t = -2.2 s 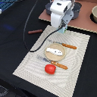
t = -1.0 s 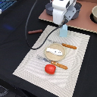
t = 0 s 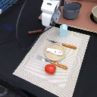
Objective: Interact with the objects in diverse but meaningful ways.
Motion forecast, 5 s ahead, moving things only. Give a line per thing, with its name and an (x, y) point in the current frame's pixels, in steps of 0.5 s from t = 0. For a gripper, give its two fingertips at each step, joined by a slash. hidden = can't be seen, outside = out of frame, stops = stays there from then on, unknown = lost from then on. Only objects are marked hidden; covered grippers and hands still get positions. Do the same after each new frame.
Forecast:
brown toy sausage: (35, 32) (35, 32) (35, 32) (35, 32) (35, 32) (35, 32) (35, 31) (34, 27) (33, 26) (32, 28) (31, 30)
gripper: (46, 26)/(49, 18) (43, 31)/(43, 23) (41, 33)/(39, 25) (38, 30)/(36, 22) (37, 31)/(36, 23) (37, 33)/(35, 26) (36, 31)/(35, 29) (35, 24)/(34, 23) (35, 23)/(34, 21) (33, 25)/(32, 24) (33, 29)/(32, 27)

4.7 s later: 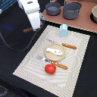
brown toy sausage: (31, 30) (32, 30) (29, 35) (26, 40) (26, 44) (26, 50) (25, 58) (27, 63) (28, 64) stops
gripper: (33, 27)/(32, 25) (32, 29)/(33, 28) (30, 34)/(31, 32) (27, 40)/(28, 38) (26, 46)/(28, 44) (26, 49)/(29, 47) (25, 58)/(28, 56) (25, 63)/(28, 62) (23, 66)/(32, 60) (21, 66)/(34, 57) (26, 54)/(40, 45)

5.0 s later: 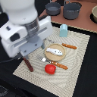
white toy fish: (55, 52) (55, 52) (55, 52) (55, 52) (55, 52) (55, 52) (55, 52) (55, 52) (54, 52) (54, 52) (56, 43)
gripper: (26, 54)/(40, 45) (40, 44)/(51, 35) (49, 45)/(58, 36) (54, 49)/(63, 39) (52, 52)/(61, 43) (51, 53)/(59, 44) (51, 54)/(59, 45) (50, 54)/(59, 45) (50, 54)/(58, 46) (52, 52)/(55, 49) (56, 43)/(58, 40)

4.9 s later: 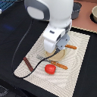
white toy fish: (56, 46) (56, 33) (55, 23) (53, 18) (53, 19) (52, 22) (51, 27) (51, 28) (50, 29) stops
gripper: (55, 46)/(58, 43) (57, 32)/(58, 29) (54, 22)/(55, 19) (53, 17)/(53, 14) (54, 17)/(53, 14) (53, 21)/(52, 19) (51, 26)/(50, 23) (51, 29)/(49, 25) (53, 28)/(50, 21) (53, 21)/(49, 14) (48, 27)/(46, 19)

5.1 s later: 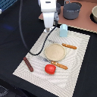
brown toy sausage: (28, 64) (28, 64) (28, 64) (28, 64) (28, 64) (28, 64) (28, 64) (28, 64) (26, 66) (27, 65) (32, 61)
gripper: (46, 28)/(45, 20) (38, 36)/(39, 27) (28, 44)/(32, 34) (21, 51)/(28, 40) (21, 53)/(32, 43) (19, 58)/(31, 49) (17, 64)/(28, 55) (17, 68)/(29, 59) (17, 69)/(27, 62) (18, 68)/(21, 66) (22, 67)/(25, 65)

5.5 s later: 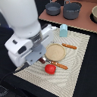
brown toy sausage: (38, 57) (46, 54) (54, 50) (56, 50) (55, 52) (55, 53) stops
gripper: (35, 57)/(37, 55) (45, 51)/(47, 49) (53, 49)/(55, 47) (55, 48)/(56, 46) (53, 50)/(56, 47) (53, 50)/(60, 41) (63, 33)/(68, 23) (70, 22)/(72, 13) (69, 24)/(70, 15) (69, 25)/(69, 17) (70, 26)/(71, 17)

